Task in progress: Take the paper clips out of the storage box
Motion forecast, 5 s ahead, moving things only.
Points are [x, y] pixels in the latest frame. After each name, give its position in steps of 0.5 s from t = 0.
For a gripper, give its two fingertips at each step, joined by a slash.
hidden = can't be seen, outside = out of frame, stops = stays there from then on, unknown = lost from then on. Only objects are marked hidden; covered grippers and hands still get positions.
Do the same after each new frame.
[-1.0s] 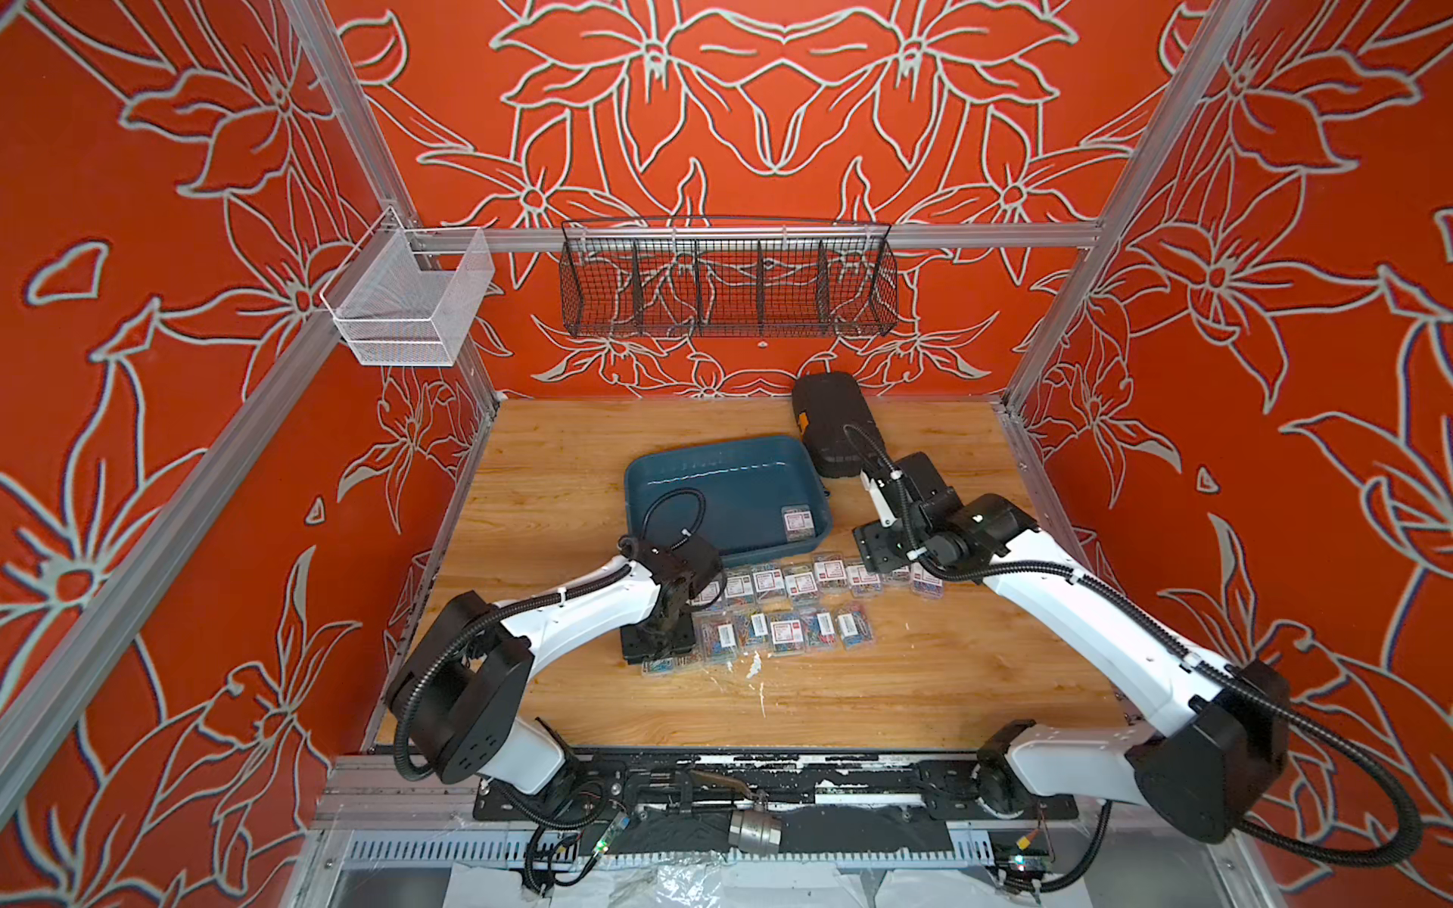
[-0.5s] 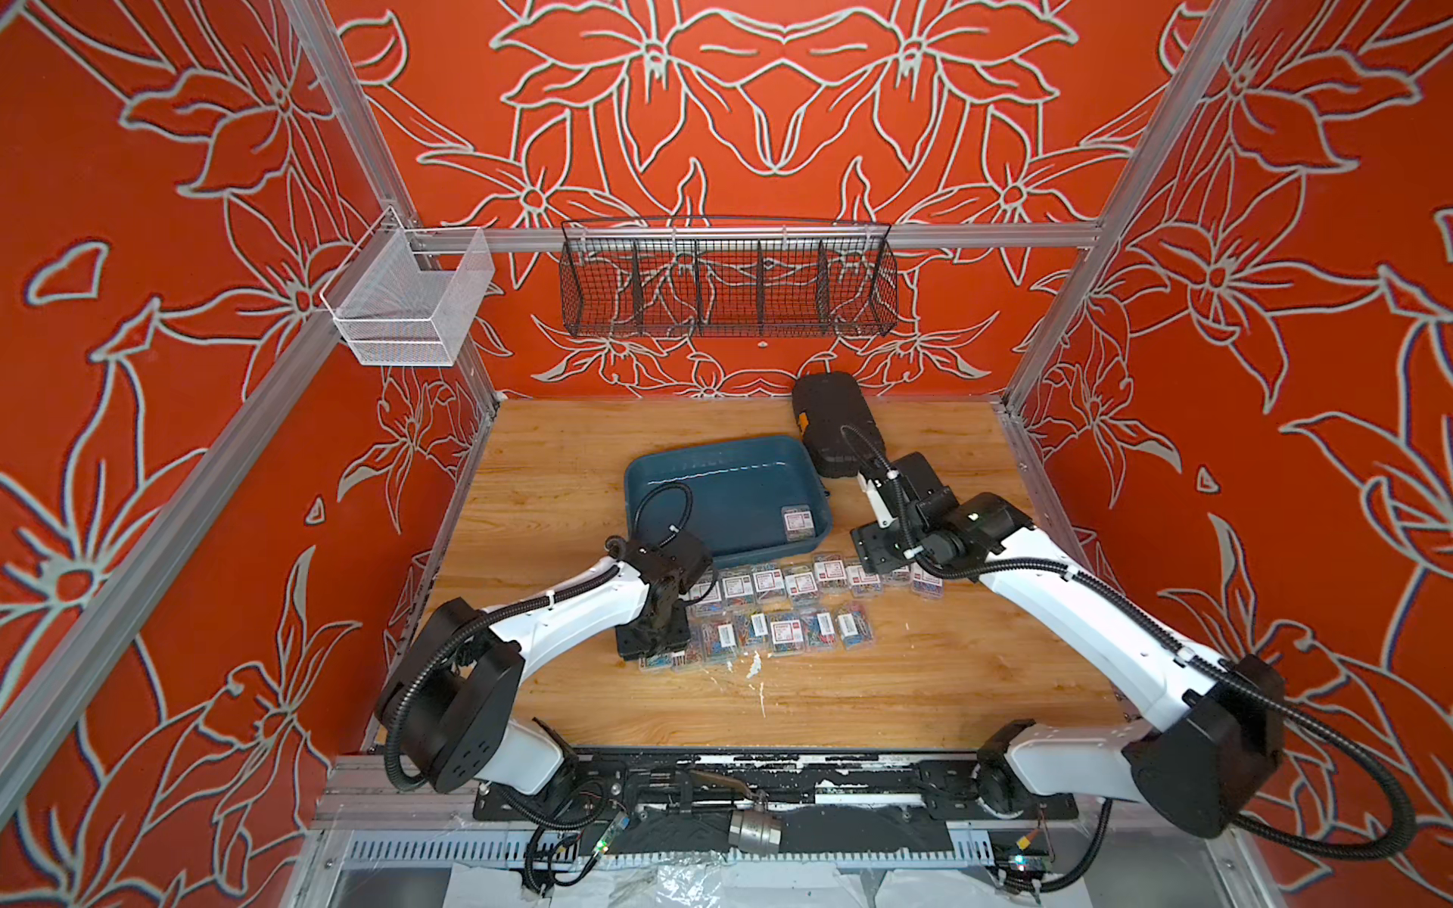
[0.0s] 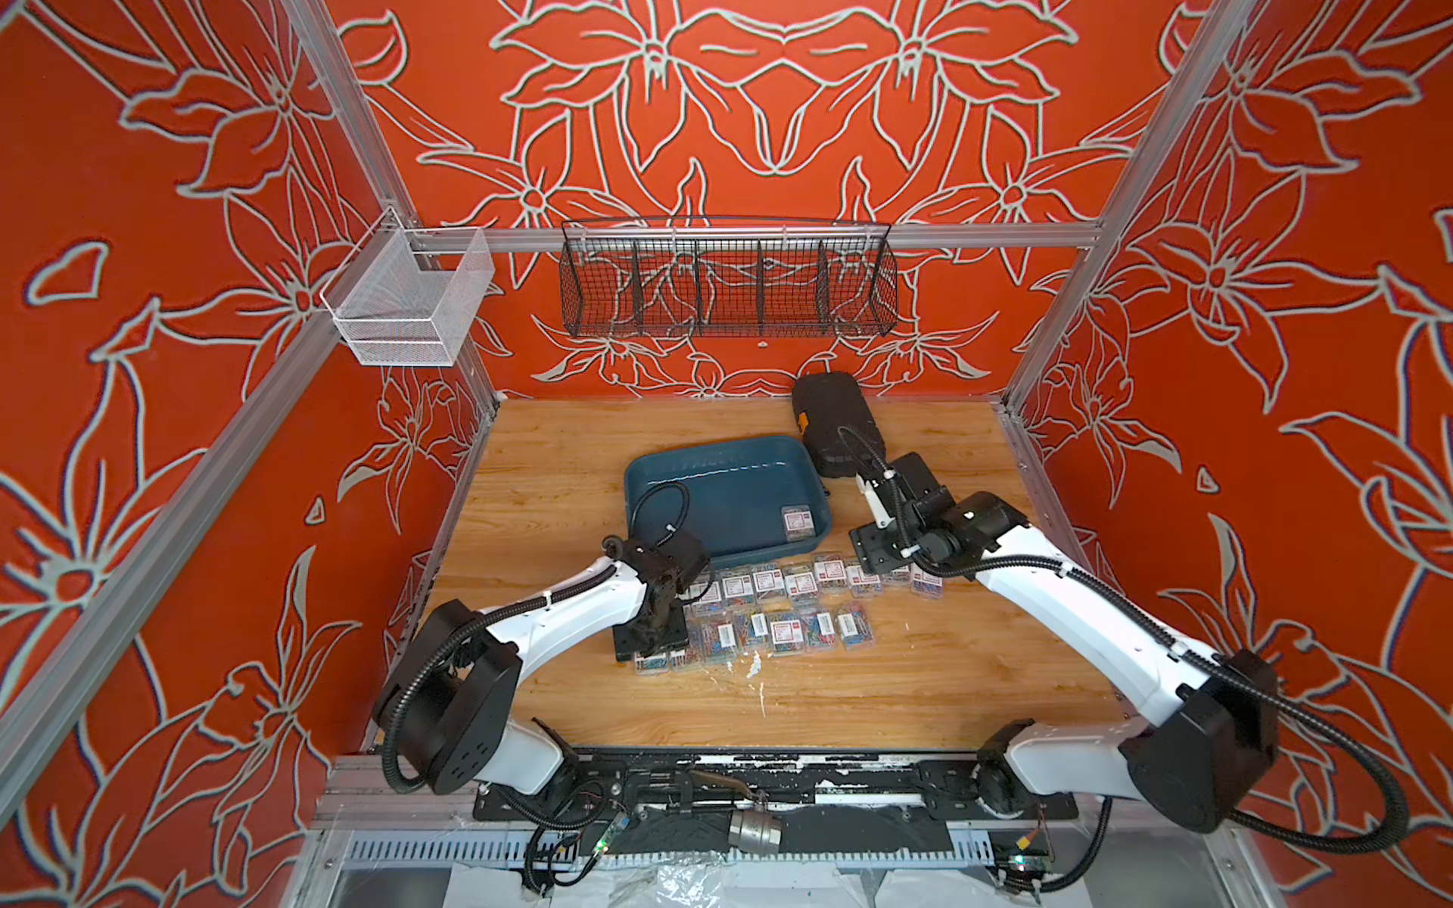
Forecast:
small clear box of paper clips: [797, 522] [797, 522] [797, 522] hidden [797, 527] [797, 527] [794, 527] [788, 528] [794, 530] [837, 532] [897, 586]
left gripper: [624, 658]/[677, 651] [617, 632]/[664, 617] [596, 627]/[634, 606] [600, 617]/[639, 597] [606, 616]/[645, 594] [605, 616]/[644, 594] [605, 616]/[643, 593] [606, 614]/[644, 591] [610, 606]/[649, 584] [616, 586]/[658, 563] [618, 574]/[661, 549]
right gripper: [860, 567]/[890, 565] [838, 537]/[868, 532] [800, 517]/[831, 510] [785, 533]/[819, 528] [779, 530]/[813, 522] [775, 527]/[810, 520] [775, 531]/[808, 522] [771, 529]/[804, 522] [779, 530]/[810, 523] [823, 536]/[853, 529] [881, 589]/[913, 582]

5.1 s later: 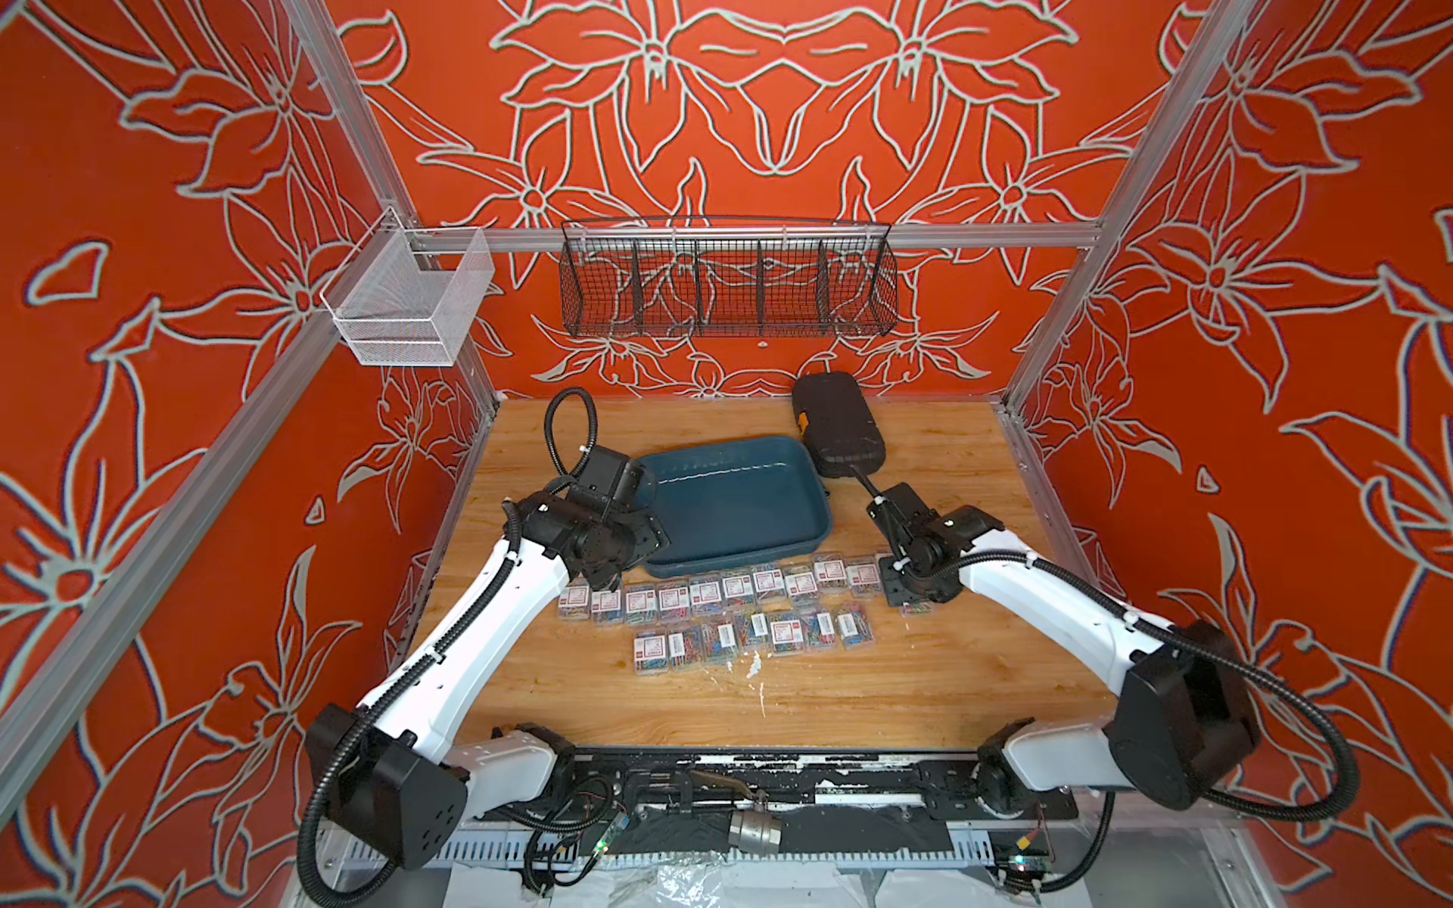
small clear box of paper clips: [910, 602] [902, 616] [892, 617] stops
left gripper: [618, 572]/[661, 547] [608, 581]/[649, 557] [606, 581]/[649, 558] [609, 581]/[650, 558] [606, 583]/[645, 561] [582, 591]/[613, 572] [576, 590]/[608, 577] [588, 569]/[621, 564] [593, 549]/[623, 544] stops
right gripper: [894, 604]/[926, 597] [884, 616]/[920, 611] [874, 617]/[910, 613] [869, 618]/[908, 613] [872, 614]/[908, 607] [893, 575]/[910, 557] [909, 572]/[921, 550] [896, 567]/[910, 549] [901, 555]/[915, 538] [913, 566]/[924, 548] [911, 565]/[923, 547]

